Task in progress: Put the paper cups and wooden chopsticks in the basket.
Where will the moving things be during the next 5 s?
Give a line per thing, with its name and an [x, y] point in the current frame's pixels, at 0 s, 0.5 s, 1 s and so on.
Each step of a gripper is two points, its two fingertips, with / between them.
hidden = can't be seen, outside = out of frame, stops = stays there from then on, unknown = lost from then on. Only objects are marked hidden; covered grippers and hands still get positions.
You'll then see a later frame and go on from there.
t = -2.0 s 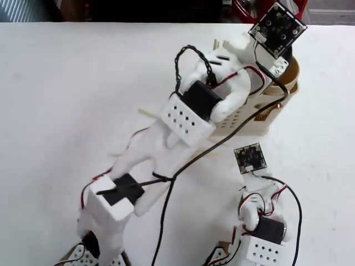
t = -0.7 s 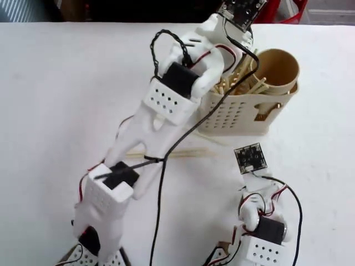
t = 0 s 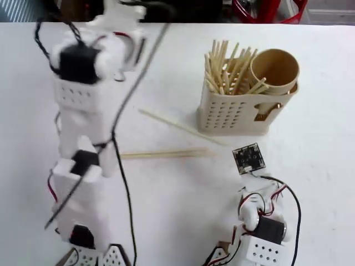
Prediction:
left gripper: [110, 51]/[129, 55] [71, 105]/[88, 109] [63, 106]/[79, 108] [54, 108]/[70, 107] stops
right gripper: [245, 181]/[255, 178] [244, 173]/[257, 168] [200, 167]/[209, 158] [156, 161]/[160, 147] [160, 161]/[163, 150] [161, 160]/[163, 155] [157, 160]/[160, 153] [153, 159]/[156, 151] [158, 157]/[162, 149] [166, 155]/[170, 146] [157, 154]/[162, 144]

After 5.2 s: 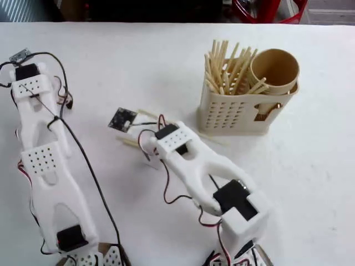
wooden chopstick: [163, 152] [168, 149] [195, 102] [223, 55] [241, 31] [242, 51] [239, 74] [237, 75] stops
wooden chopstick: [183, 127] [183, 127] [183, 127] [183, 127] [183, 127] [183, 127] [183, 127] [183, 127] [183, 127] hidden [187, 143]
right gripper: [149, 153]/[155, 143] [156, 145]/[158, 142] [188, 95]/[192, 93] [220, 45]/[225, 44] [240, 21]/[246, 21] [243, 36]/[255, 36] [224, 70]/[242, 66] [169, 127]/[178, 115] [148, 134]/[155, 119] [151, 126]/[157, 114] [156, 131]/[158, 127]

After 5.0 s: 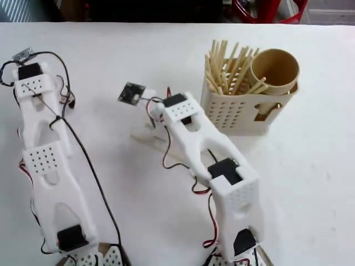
wooden chopstick: [187, 143] hidden [221, 69] [250, 34] [237, 58] [236, 70] [235, 78] stops
wooden chopstick: [175, 156] [175, 156] [175, 156] [175, 156] [175, 156] [175, 156] [175, 156] [175, 157] [175, 158] [205, 90] [241, 42]
right gripper: [156, 131]/[158, 127] [168, 98]/[171, 95] [209, 47]/[215, 45] [248, 1]/[257, 1] [239, 36]/[249, 34] [194, 92]/[207, 84] [159, 136]/[171, 124] [148, 152]/[154, 142] [154, 150]/[156, 146] [200, 89]/[206, 85] [235, 38]/[245, 37]

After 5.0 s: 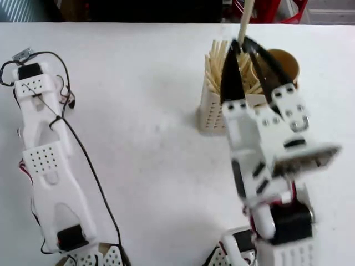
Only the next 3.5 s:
wooden chopstick: [241, 42] [239, 40] [247, 50] stops
left gripper: [57, 108]/[72, 107] [57, 108]/[72, 107] [57, 108]/[72, 107] [56, 104]/[71, 103] [55, 100]/[70, 100] [24, 72]/[42, 68] [35, 87]/[55, 83] [69, 118]/[84, 114]
right gripper: [235, 38]/[245, 37] [235, 27]/[242, 27] [240, 40]/[263, 35] [237, 96]/[257, 88] [234, 151]/[250, 141] [226, 176]/[240, 170] [231, 177]/[242, 173] [231, 177]/[242, 173]

